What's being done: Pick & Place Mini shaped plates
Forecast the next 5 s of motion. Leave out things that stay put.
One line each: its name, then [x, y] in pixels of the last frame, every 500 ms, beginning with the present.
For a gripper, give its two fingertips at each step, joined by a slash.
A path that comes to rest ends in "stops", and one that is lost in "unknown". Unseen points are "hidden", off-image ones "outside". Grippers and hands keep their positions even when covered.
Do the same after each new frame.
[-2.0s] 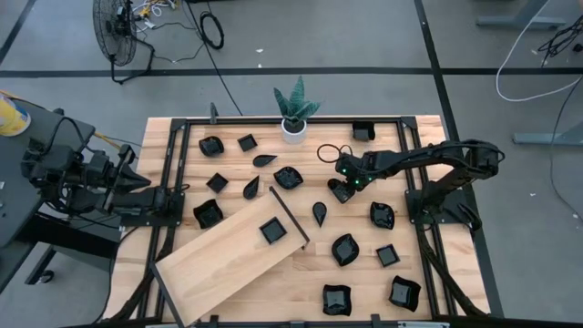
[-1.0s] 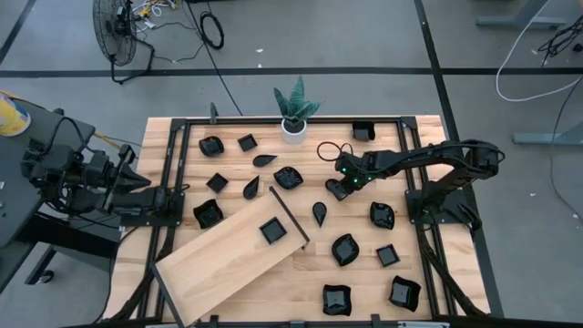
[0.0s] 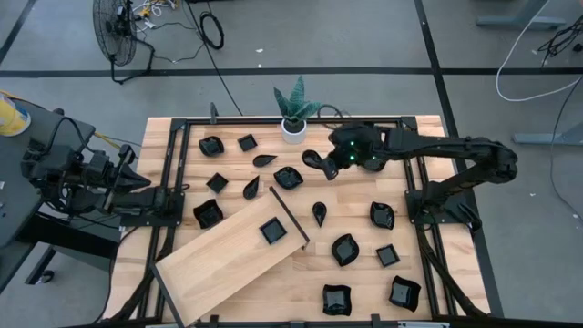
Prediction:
black teardrop dish: [315, 161] [296, 188] [276, 214] [260, 236] [257, 238] [253, 241] [251, 245] stops
robot's right gripper: [319, 163]/[319, 163] [295, 165]/[295, 165] [273, 213]/[273, 213] [266, 247]/[266, 247] [251, 256]/[251, 256] [250, 251]/[250, 251] [258, 251]/[258, 251] [258, 257]/[258, 257] [258, 254]/[258, 254] stops

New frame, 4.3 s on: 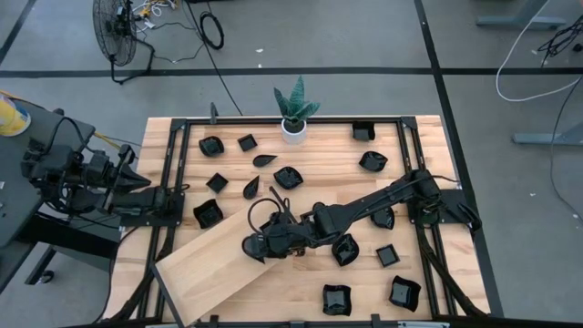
robot's right gripper: [258, 254]/[260, 254] [255, 251]/[260, 252] [249, 250]/[255, 250] [242, 221]/[246, 217] [259, 185]/[263, 179] [278, 157]/[282, 151] [297, 153]/[301, 148] [320, 167]/[324, 162] [335, 191]/[339, 188] [327, 212]/[332, 212] [323, 216]/[328, 218]

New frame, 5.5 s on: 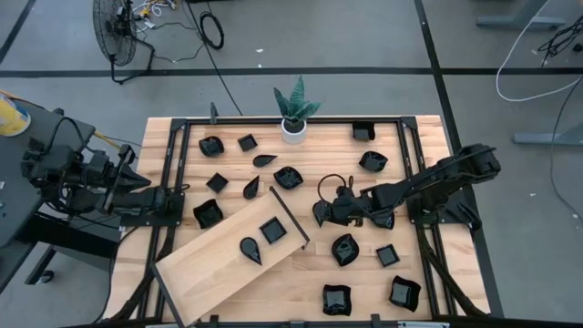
black teardrop dish: [320, 213] [320, 213] [320, 213] [319, 211] [319, 207] [316, 200] [305, 183] [289, 188] [271, 214] [260, 240] [255, 251]
robot's right gripper: [320, 218]/[326, 219] [321, 218]/[326, 220] [319, 217]/[324, 219] [321, 218]/[322, 218] [321, 217]/[321, 217] [323, 203]/[323, 203] [312, 184]/[312, 184] [297, 190]/[297, 190] [277, 222]/[277, 222] [270, 247]/[270, 247] [266, 253]/[266, 253]

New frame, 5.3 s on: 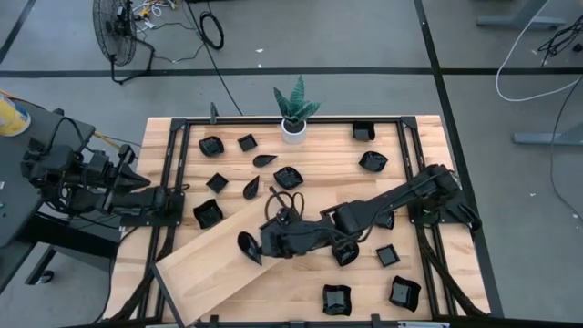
robot's right gripper: [257, 252]/[257, 252] [258, 251]/[258, 251] [258, 253]/[258, 253] [259, 252]/[259, 252] [257, 249]/[258, 249] [254, 250]/[259, 251] [249, 236]/[254, 234] [245, 191]/[250, 189] [260, 154]/[264, 149] [301, 138]/[305, 133] [335, 142]/[339, 137]

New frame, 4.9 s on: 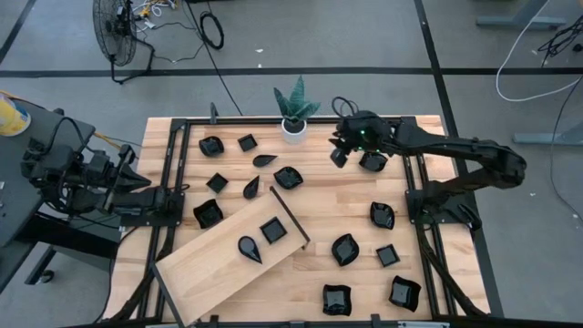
robot's right gripper: [330, 141]/[333, 135] [357, 150]/[360, 144] [363, 167]/[367, 158] [364, 175]/[369, 166] [363, 174]/[368, 166] [363, 174]/[367, 166] [368, 174]/[372, 165] [366, 159]/[374, 154] [373, 138]/[383, 137] [370, 130]/[379, 131] [367, 135]/[376, 135]

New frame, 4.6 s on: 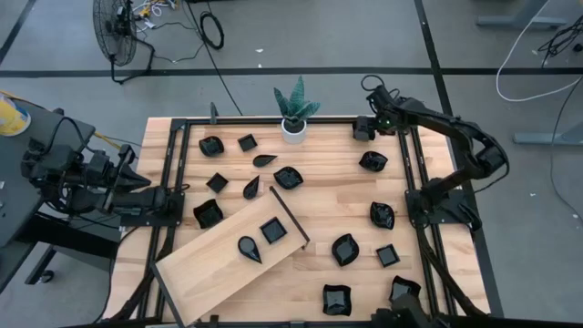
black wavy square dish: [363, 131] [363, 131] [363, 130] [362, 130] [361, 130] [359, 131] [352, 136] [343, 149] [338, 168] stops
robot's right gripper: [369, 131]/[379, 132] [367, 136]/[376, 137] [369, 136]/[375, 137] [372, 136]/[372, 136] [370, 135]/[370, 135] [372, 129]/[372, 129] [364, 130]/[364, 130] [353, 146]/[353, 146] [349, 161]/[349, 161] [345, 164]/[350, 164] [343, 176]/[351, 175]

